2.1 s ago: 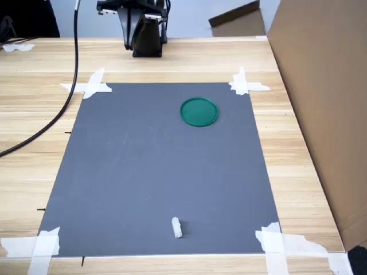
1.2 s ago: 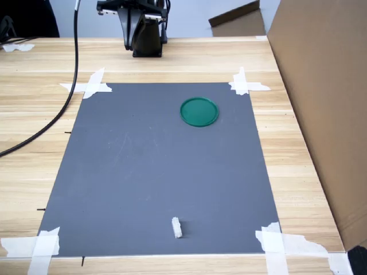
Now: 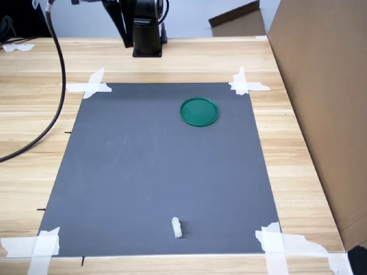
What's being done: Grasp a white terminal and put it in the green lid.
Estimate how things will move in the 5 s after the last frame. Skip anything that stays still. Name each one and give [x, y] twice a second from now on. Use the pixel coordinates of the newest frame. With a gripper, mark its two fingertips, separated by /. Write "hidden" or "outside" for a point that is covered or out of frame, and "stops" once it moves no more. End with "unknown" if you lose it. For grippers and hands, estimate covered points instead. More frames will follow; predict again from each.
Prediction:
gripper: [129, 50]/[129, 50] [123, 65]/[123, 65] [107, 52]/[107, 52] [152, 80]/[152, 80] [167, 84]/[167, 84] [127, 119]/[127, 119] [130, 143]/[130, 143] [161, 177]/[161, 177] [164, 193]/[164, 193] [167, 198]/[156, 203] [187, 192]/[145, 212]

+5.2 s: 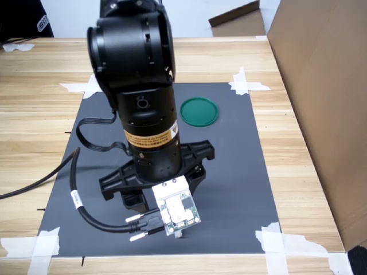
white terminal block: [177, 227] hidden hidden hidden hidden hidden hidden hidden hidden hidden [185, 107]
gripper: [189, 194]/[145, 213] [190, 204]/[147, 221] [193, 215]/[152, 232] [197, 217]/[157, 234] [194, 219]/[156, 236] [191, 220]/[162, 234] [188, 222]/[168, 231] [181, 224]/[175, 227] [182, 216]/[175, 219] [177, 185]/[169, 188] [181, 112]/[176, 115]

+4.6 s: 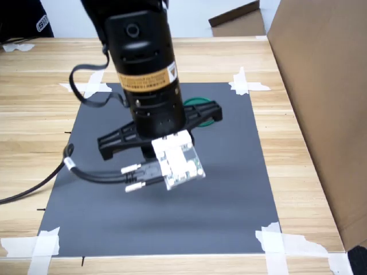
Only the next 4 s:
white terminal block: hidden [185, 107] [190, 102] [194, 102] [195, 107] stops
gripper: [178, 171]/[170, 174] [189, 101]/[184, 105] [190, 92]/[186, 95] [194, 102]/[192, 105] [201, 100]/[192, 113] [209, 82]/[201, 88] [187, 50]/[187, 50] outside [135, 23]/[135, 23]

